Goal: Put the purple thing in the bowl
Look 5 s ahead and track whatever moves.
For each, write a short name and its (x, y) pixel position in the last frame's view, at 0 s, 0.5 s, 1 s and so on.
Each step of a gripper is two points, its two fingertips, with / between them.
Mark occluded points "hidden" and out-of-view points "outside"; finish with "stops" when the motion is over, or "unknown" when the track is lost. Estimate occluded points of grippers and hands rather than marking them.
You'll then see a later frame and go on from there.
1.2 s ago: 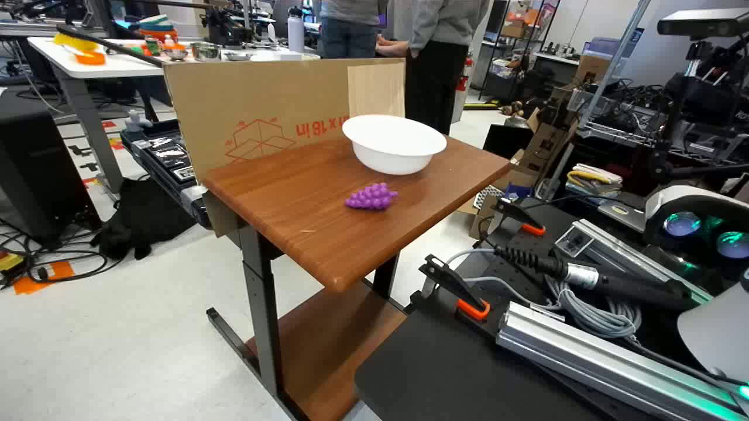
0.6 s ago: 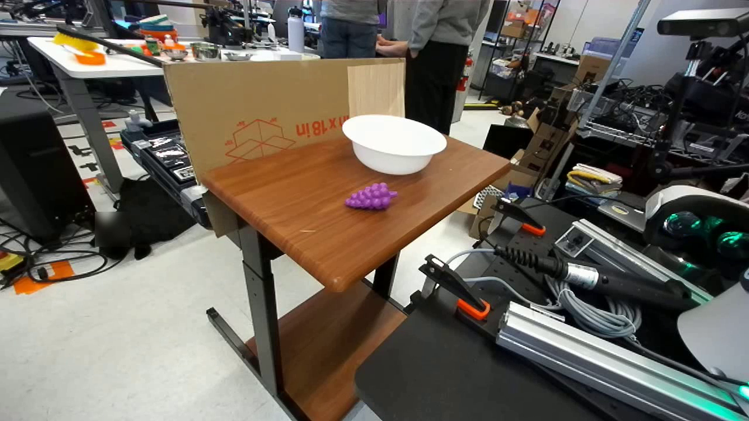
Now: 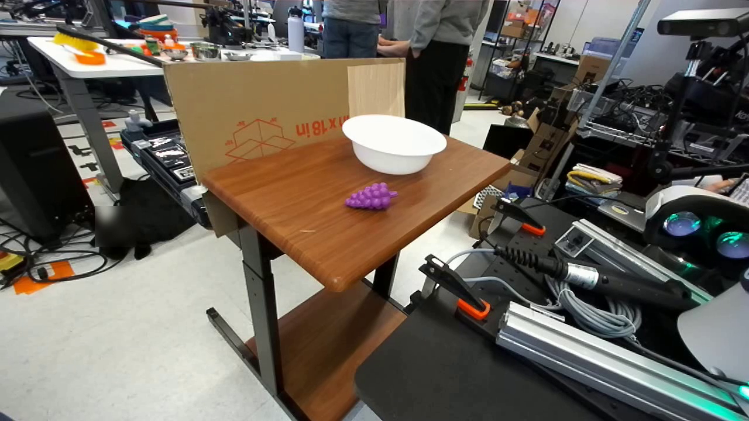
gripper: outside outside outside (481, 17)/(532, 8) (470, 20)/(523, 12) (425, 60)/(452, 66) (404, 123)/(413, 134) (362, 135)/(363, 150) (340, 133)/(339, 149) (362, 145)/(359, 159) (373, 173)/(371, 188)

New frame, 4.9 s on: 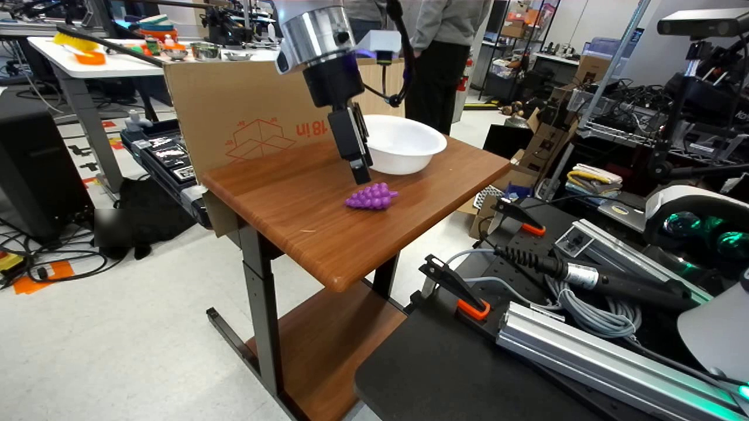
purple toy grapes: (371, 198) (371, 198) (359, 185) (340, 165) (340, 137) (389, 86) (407, 100) (419, 127) (413, 126) (406, 122) (383, 134)
gripper: (369, 166)/(367, 181) (379, 178)/(376, 192) (379, 184)/(378, 190) (364, 179)/(363, 183) (338, 110)/(336, 113) (399, 73)/(397, 74) (415, 89)/(413, 90) (428, 118)/(426, 119) (434, 130)/(431, 132) (419, 115)/(416, 116) (397, 116)/(393, 117)

